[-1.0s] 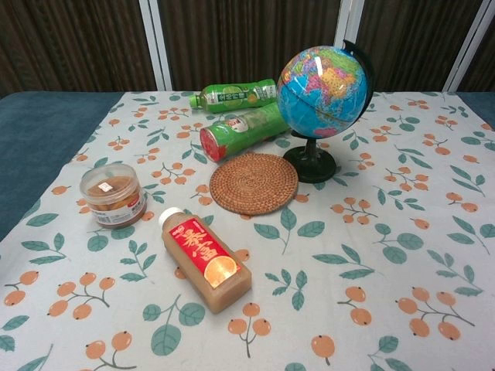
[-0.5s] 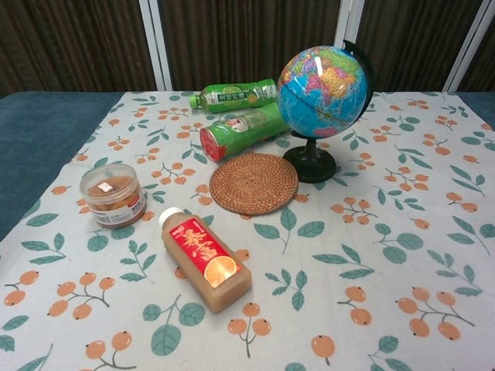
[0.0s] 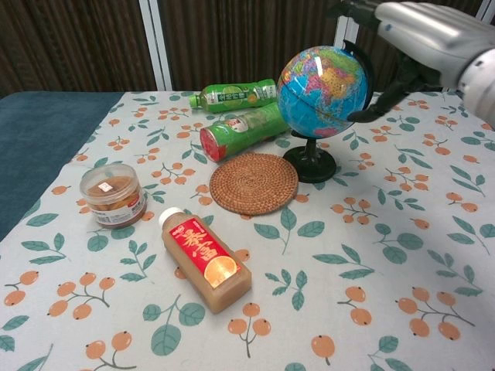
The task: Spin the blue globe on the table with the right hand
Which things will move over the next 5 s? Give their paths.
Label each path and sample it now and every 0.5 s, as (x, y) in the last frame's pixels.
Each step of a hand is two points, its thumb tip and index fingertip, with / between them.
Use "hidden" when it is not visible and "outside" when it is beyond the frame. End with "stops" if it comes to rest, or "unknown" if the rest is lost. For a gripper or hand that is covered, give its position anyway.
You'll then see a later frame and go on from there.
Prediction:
five-fingered robot hand: (349, 117)/(328, 15) (326, 102)/(310, 4) (331, 98)/(318, 7) (350, 97)/(337, 12) (361, 100)/(349, 21) (389, 101)/(372, 16) (391, 107)/(362, 10) (318, 98)/(303, 1) (315, 94)/(300, 0) (337, 95)/(322, 6) (358, 98)/(344, 17)

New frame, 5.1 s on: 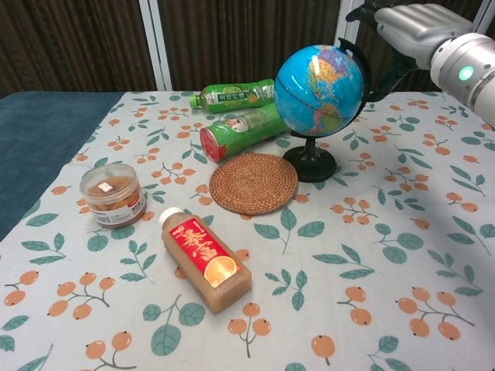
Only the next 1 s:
five-fingered robot hand: (361, 99)/(346, 19) (368, 94)/(358, 16) outside

